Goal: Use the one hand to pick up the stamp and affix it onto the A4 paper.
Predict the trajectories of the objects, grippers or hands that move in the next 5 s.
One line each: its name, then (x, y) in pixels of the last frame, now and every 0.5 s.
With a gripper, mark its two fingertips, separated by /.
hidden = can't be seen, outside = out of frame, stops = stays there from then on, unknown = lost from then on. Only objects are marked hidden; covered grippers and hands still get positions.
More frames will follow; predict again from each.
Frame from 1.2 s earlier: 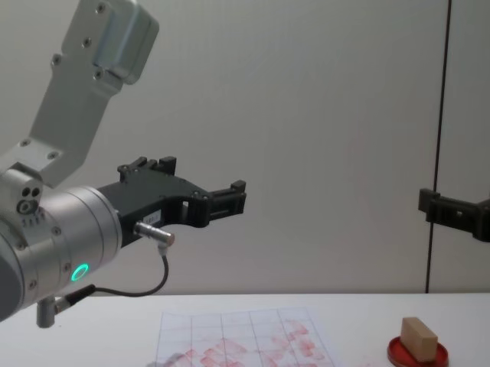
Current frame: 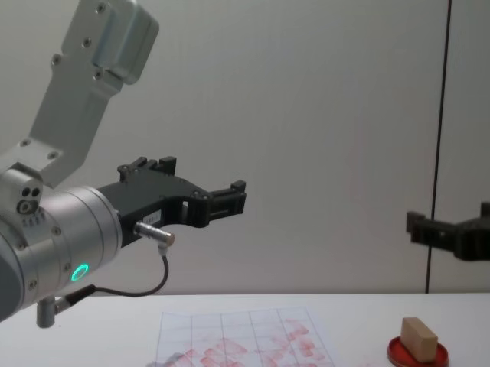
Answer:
wooden block stamp: (419, 339) (419, 339) (419, 339) (419, 339) (419, 339) (420, 341) (424, 344) (402, 335) (373, 322) (343, 309) (325, 338)
robot's right gripper: (413, 213)/(483, 203) (401, 256)/(472, 250) (395, 279)/(465, 274) (390, 300)/(458, 296) (401, 312)/(443, 311) (417, 323)/(432, 322) (419, 331)/(434, 331) (412, 301)/(427, 301) (375, 244)/(391, 244) (337, 274)/(352, 272) (320, 321)/(335, 319)

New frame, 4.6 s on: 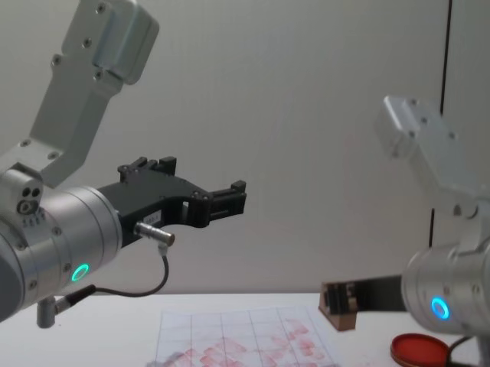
wooden block stamp: (338, 307) (322, 346) (305, 365) (308, 365) (306, 365) (304, 365) (316, 359) (349, 342) (381, 326) (405, 319) (415, 329)
robot's right gripper: (333, 284)/(348, 282) (315, 326)/(331, 323) (299, 344)/(314, 341) (303, 359)/(318, 355) outside/(316, 365) outside (299, 344)/(314, 341) (333, 283)/(349, 282) (378, 289)/(393, 288) (402, 307)/(417, 306) (419, 312)/(434, 311)

